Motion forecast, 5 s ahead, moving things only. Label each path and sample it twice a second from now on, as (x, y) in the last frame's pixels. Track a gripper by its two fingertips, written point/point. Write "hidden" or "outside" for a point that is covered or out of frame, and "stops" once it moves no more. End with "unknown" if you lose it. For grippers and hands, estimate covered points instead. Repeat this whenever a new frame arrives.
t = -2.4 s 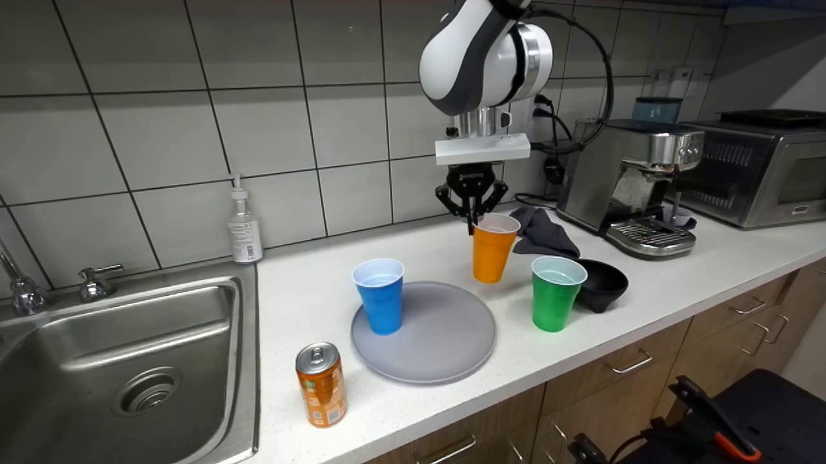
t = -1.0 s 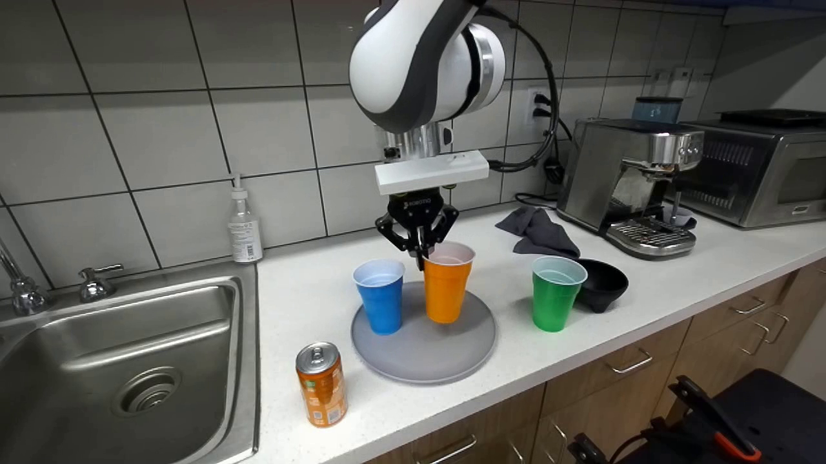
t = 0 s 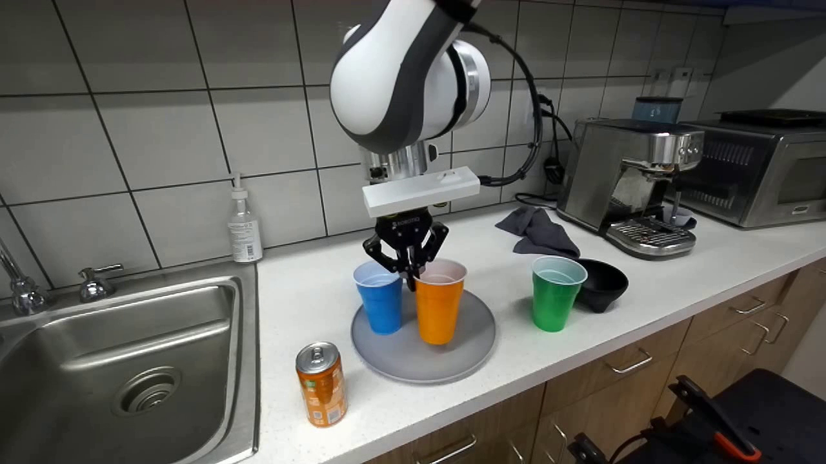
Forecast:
orange plastic cup: (439, 302) (440, 308) (440, 312) (439, 317) (434, 324) stops
gripper: (416, 287)/(413, 288) (417, 294)/(414, 295) (417, 298)/(415, 299) (417, 301)/(414, 302) (428, 294)/(399, 306) (436, 283)/(386, 303) (440, 267)/(390, 284) (460, 248)/(412, 261) (490, 237)/(445, 247) (512, 236)/(467, 245) (524, 245)/(478, 252)

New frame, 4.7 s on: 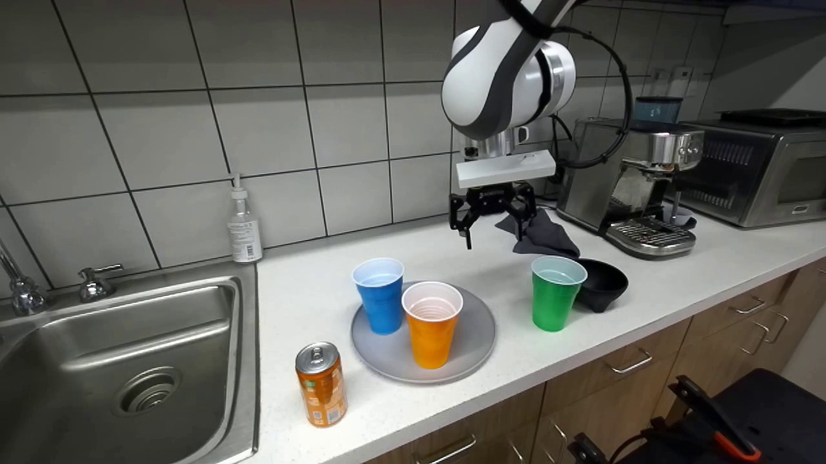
green plastic cup: (556, 293) (556, 293) (556, 293) (556, 293) (556, 293) (555, 293) (547, 290) (544, 285) (533, 277) (519, 268) (500, 268)
gripper: (517, 239)/(471, 247) (527, 248)/(481, 254) (536, 259)/(488, 262) (544, 271)/(496, 271) (547, 276)/(500, 276) (535, 282)/(512, 281) (525, 281)/(523, 281) (524, 276)/(522, 276) (512, 267)/(510, 267) (497, 260)/(495, 261) (479, 254)/(477, 254)

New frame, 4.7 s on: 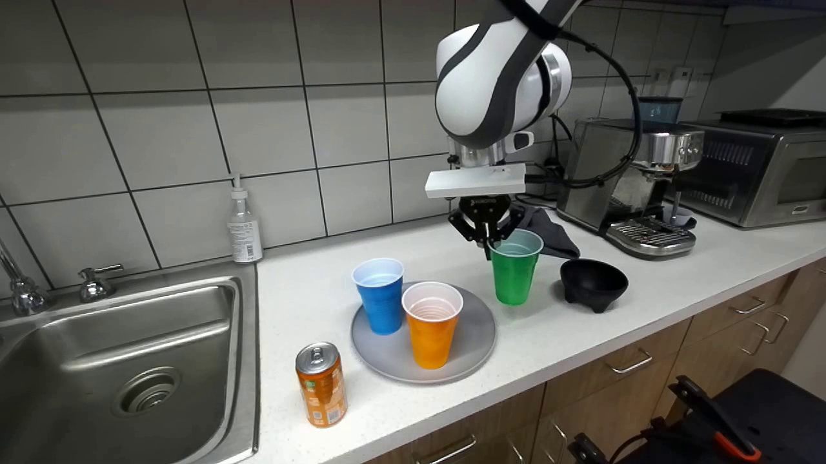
green plastic cup: (514, 266) (493, 269) (472, 272) (457, 276) (453, 279) stops
gripper: (492, 258)/(490, 258) (472, 254)/(470, 255) (450, 260)/(448, 261) (434, 269)/(432, 269) (430, 273)/(427, 273) (442, 270)/(414, 272) (447, 261)/(403, 265) (447, 248)/(403, 252) (447, 232)/(401, 235) (455, 225)/(407, 231) (463, 216)/(412, 225)

